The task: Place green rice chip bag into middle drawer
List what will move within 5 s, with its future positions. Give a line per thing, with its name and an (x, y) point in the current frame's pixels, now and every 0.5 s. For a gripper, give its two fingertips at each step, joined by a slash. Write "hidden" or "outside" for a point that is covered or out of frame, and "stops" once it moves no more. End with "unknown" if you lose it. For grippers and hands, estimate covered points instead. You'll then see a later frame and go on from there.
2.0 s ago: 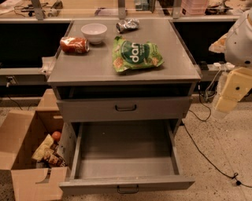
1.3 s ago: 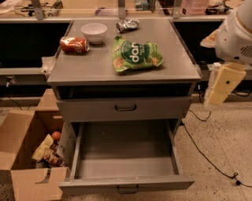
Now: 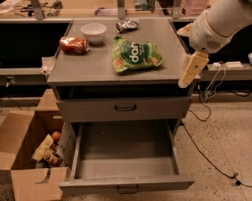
green rice chip bag: (136, 55) (136, 55) (136, 55) (136, 55) (136, 55) (135, 56) (134, 57) (132, 52) (133, 41) (137, 60) (140, 80)
robot gripper: (178, 33)/(182, 85) (169, 28)/(178, 78) (161, 23)/(171, 71) (156, 26)/(163, 71) (151, 31)/(157, 72) (145, 36)/(151, 71) (139, 46)/(143, 67) (141, 43)/(141, 61) (146, 32)/(145, 49) (148, 51)/(148, 68) (150, 69)/(151, 86)

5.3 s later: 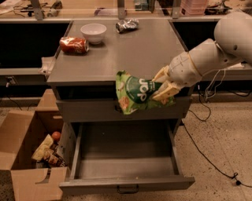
green rice chip bag: (142, 93) (146, 103) (150, 113) (158, 127) (164, 140) (159, 145) (154, 150) (150, 152) (146, 154) (143, 154) (142, 157)
robot gripper: (152, 81)/(153, 98) (156, 92)/(156, 108) (159, 103)/(159, 117) (168, 119)/(166, 133) (174, 133)/(171, 145) (168, 139)/(165, 150) (162, 143)/(159, 154) (158, 145)/(155, 157) (153, 146)/(150, 158) (151, 146)/(148, 157) (147, 144)/(148, 160)

